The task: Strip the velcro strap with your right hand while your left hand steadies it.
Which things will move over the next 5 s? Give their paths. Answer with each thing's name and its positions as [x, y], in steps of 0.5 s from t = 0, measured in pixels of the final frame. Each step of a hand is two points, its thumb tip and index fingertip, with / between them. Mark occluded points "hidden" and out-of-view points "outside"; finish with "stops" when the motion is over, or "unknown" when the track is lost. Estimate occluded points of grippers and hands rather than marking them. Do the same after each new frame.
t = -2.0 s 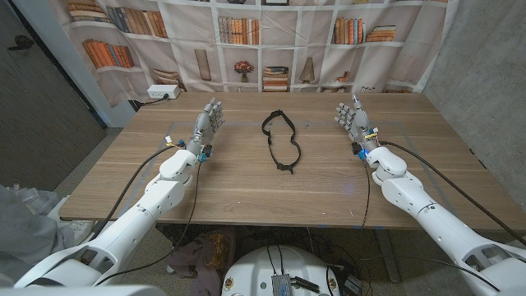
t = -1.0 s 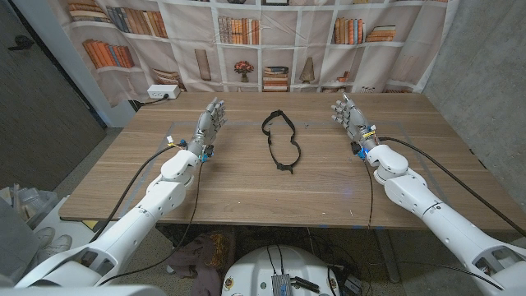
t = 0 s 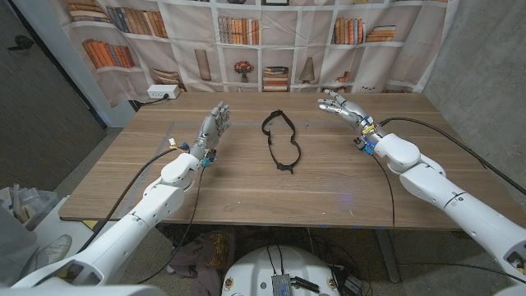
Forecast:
left robot hand: [223, 102]/[228, 106] [223, 105]/[228, 109] [223, 107]/[229, 111] [227, 108]/[233, 112] [228, 109]/[235, 113] [228, 110]/[235, 114] stops
right robot hand: [319, 101]/[325, 91] [311, 117]/[314, 96] [307, 127]/[306, 102] [309, 138]/[298, 112] [307, 147]/[294, 121] [305, 153]/[291, 128] [302, 158]/[286, 134] [302, 163]/[283, 142] [301, 167]/[280, 146] [299, 169]/[280, 148] [296, 168]/[279, 152]

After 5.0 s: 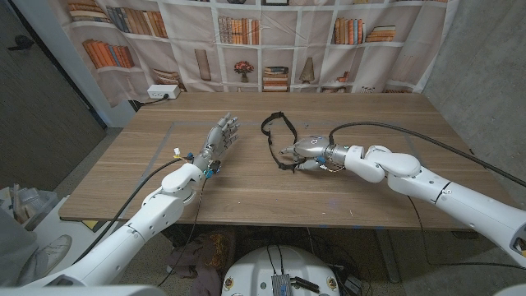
black velcro strap: [281, 142] [280, 141] [279, 132] [282, 130] [284, 128] [283, 127] [282, 126] stops
left robot hand: [229, 113]/[237, 118] [229, 114]/[238, 118] [233, 113]/[242, 118] [240, 113]/[247, 115] [249, 116]/[252, 115] [259, 119]/[259, 117] [270, 123]/[268, 118] [276, 127]/[269, 123] stops
right robot hand: [296, 168]/[279, 152] [293, 166]/[279, 150] [291, 151]/[279, 133] [288, 145]/[276, 126] [286, 140]/[275, 120] [282, 137]/[273, 117] [278, 134]/[268, 115] [277, 133]/[268, 113] [277, 134]/[267, 114] [276, 136]/[265, 118] [278, 136]/[265, 118]

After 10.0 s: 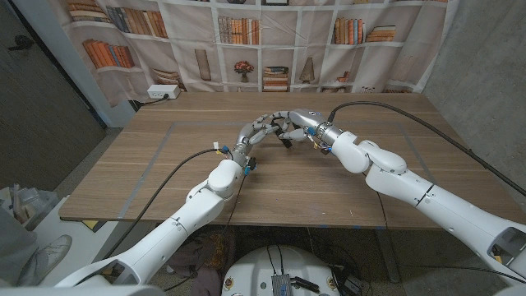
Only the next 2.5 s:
left robot hand: [278, 127]/[271, 126] [275, 125]/[269, 124] [270, 122]/[264, 122] [264, 120]/[258, 119] [260, 119]/[254, 118] [259, 119]/[252, 118]
right robot hand: [279, 136]/[270, 118] [281, 136]/[273, 117] [285, 135]/[276, 117] [289, 133]/[281, 116] stops

